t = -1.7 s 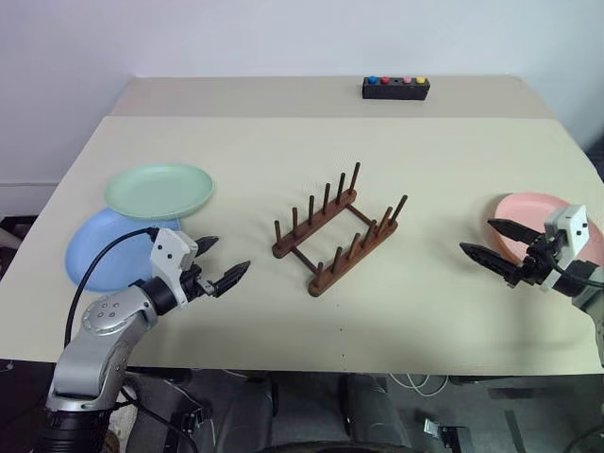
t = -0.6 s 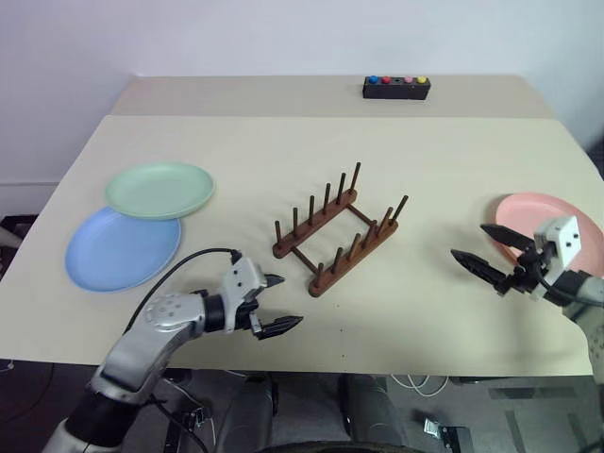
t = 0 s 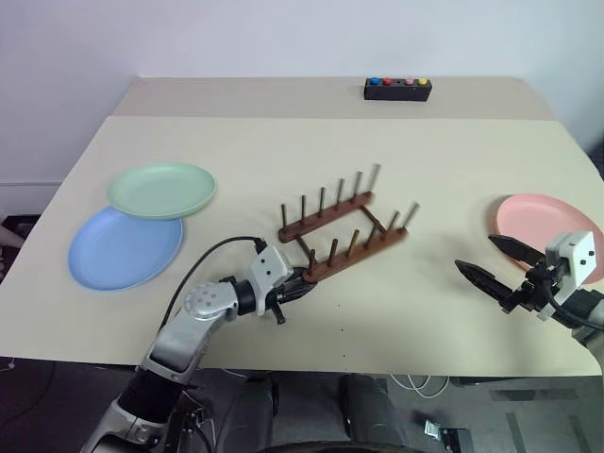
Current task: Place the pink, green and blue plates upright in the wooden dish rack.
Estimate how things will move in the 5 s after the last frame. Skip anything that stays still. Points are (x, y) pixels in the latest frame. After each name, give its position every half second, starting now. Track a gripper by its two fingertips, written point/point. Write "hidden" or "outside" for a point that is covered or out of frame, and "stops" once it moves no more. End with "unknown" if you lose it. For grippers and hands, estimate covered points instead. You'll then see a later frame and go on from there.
wooden dish rack: (345, 227) (362, 227) (379, 227) (386, 227) (384, 219) (382, 210) (382, 204) stops
pink plate: (551, 237) (551, 237) (551, 237) (551, 237) (551, 237) (551, 237) (551, 237) (551, 237) (551, 237) (551, 238) (551, 193)
left gripper: (311, 270)/(317, 282) (314, 255)/(321, 279) (318, 241)/(326, 275) (301, 258)/(309, 284) (314, 253)/(319, 267) (330, 244)/(332, 247) (327, 237)/(329, 240) (325, 233)/(327, 236) (330, 257)/(332, 260) (338, 274)/(340, 277) (338, 273)/(340, 276)
right gripper: (455, 260)/(488, 236) (448, 262)/(482, 239) (441, 263)/(475, 241) (449, 276)/(471, 261) (435, 264)/(447, 256) (418, 249)/(421, 247) (418, 244)/(421, 242) (419, 243)/(422, 241) (456, 260)/(478, 250) (489, 265)/(521, 251) (503, 213)/(514, 209)

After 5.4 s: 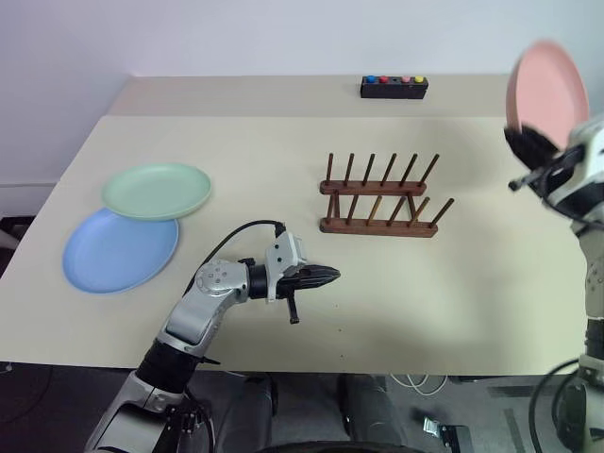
pink plate: (548, 98) (491, 93) (453, 118) (458, 129) (459, 141) (449, 167) stops
left gripper: (339, 272)/(341, 275) (338, 271)/(339, 274) (337, 270)/(339, 273) (336, 267)/(338, 270) (336, 256)/(338, 259) (327, 248)/(333, 254) (284, 211)/(306, 231) (222, 178)/(260, 205) (102, 172)/(151, 176) (70, 198)/(108, 184) (95, 199)/(120, 190)
right gripper: (504, 129)/(521, 125) (481, 104)/(494, 100) (468, 109)/(474, 106) (477, 113)/(483, 111) (484, 116)/(491, 110) (470, 134)/(480, 112) (401, 188)/(412, 150) (343, 233)/(355, 183) (333, 242)/(343, 196) (334, 249)/(345, 204) (335, 249)/(346, 205)

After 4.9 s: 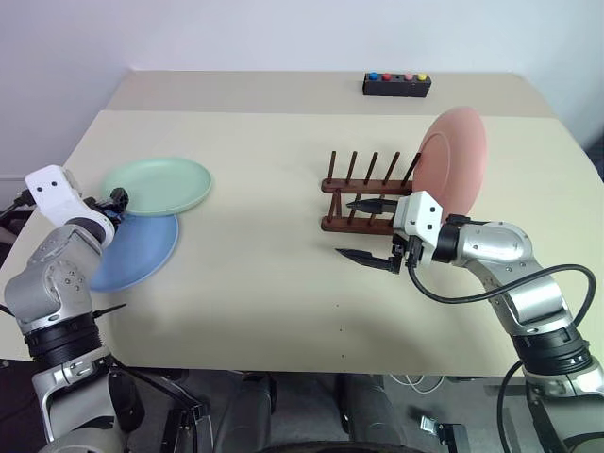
green plate: (156, 187) (179, 185) (192, 181) (192, 181) (194, 181) (199, 178) (229, 108) (319, 102) (326, 102) (324, 104) (340, 92)
left gripper: (92, 199)/(121, 189) (110, 200)/(116, 197) (93, 187)/(129, 169) (127, 167)/(160, 159) (143, 176)/(165, 170) (149, 181)/(153, 178) (170, 113)/(175, 111) (252, 89)/(258, 86) (260, 86)/(265, 83) (239, 79)/(254, 73) (168, 64)/(219, 46)
right gripper: (335, 249)/(345, 205) (335, 248)/(346, 205) (335, 248)/(346, 205) (333, 247)/(344, 204) (334, 248)/(346, 205) (334, 247)/(346, 205) (331, 226)/(344, 177) (311, 196)/(319, 149) (316, 191)/(320, 155) (321, 173)/(319, 168) (333, 155)/(337, 147)

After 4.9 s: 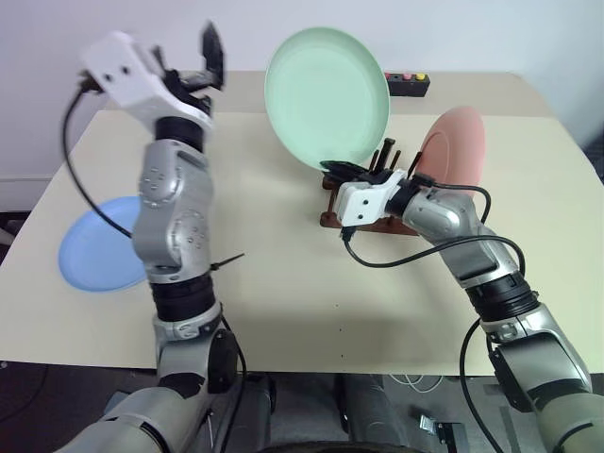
green plate: (327, 100) (392, 60) (406, 82) (408, 114) (412, 130) (401, 165) (401, 165) (401, 165) (396, 164) (400, 165) (404, 165)
blue plate: (119, 243) (119, 243) (119, 243) (119, 243) (119, 243) (119, 243) (119, 243) (117, 244) (113, 245) (116, 233) (157, 197)
left gripper: (157, 46)/(210, 22) (214, 134)/(257, 143) (265, 190)/(298, 217) (295, 219)/(322, 255) (295, 222)/(321, 258) (292, 224)/(319, 262) (266, 219)/(296, 252) (136, 188)/(183, 198) (15, 196)/(65, 191) (53, 234)/(71, 231) (101, 204)/(106, 203)
right gripper: (322, 171)/(320, 162) (379, 92)/(404, 88) (399, 99)/(418, 96) (408, 121)/(417, 120) (414, 122)/(425, 122) (407, 117)/(431, 121) (399, 115)/(423, 112) (339, 173)/(360, 135) (302, 211)/(320, 154) stops

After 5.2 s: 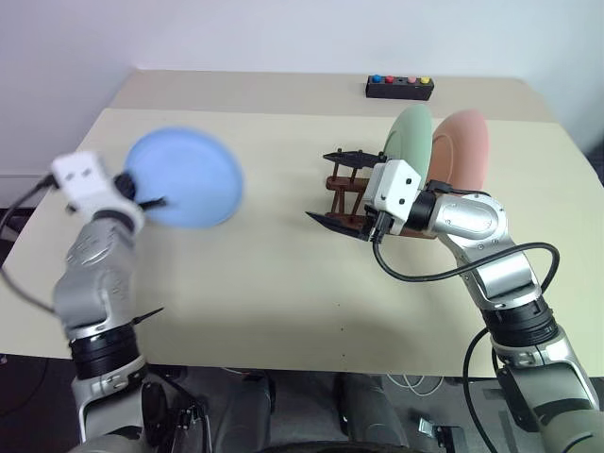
green plate: (406, 165) (401, 165) (401, 165) (401, 165) (401, 165) (401, 165) (400, 165) (395, 164) stops
blue plate: (183, 176) (292, 126) (308, 115) (310, 110) (314, 101) (320, 61) (328, 61) (343, 97) (349, 131) (343, 160) (344, 160)
left gripper: (123, 175)/(128, 173) (227, 103)/(235, 101) (242, 90)/(249, 88) (207, 74)/(232, 68) (142, 73)/(197, 65) (177, 165)/(222, 181) (219, 195)/(257, 220) (250, 210)/(284, 239) (269, 218)/(300, 249) stops
right gripper: (305, 211)/(323, 156) (307, 206)/(318, 153) (304, 199)/(308, 163) (310, 185)/(306, 176) (307, 169)/(309, 160) (304, 119)/(323, 113) (316, 115)/(339, 112) (333, 120)/(355, 121) (339, 127)/(364, 129) (330, 129)/(363, 125) (348, 115)/(387, 102)

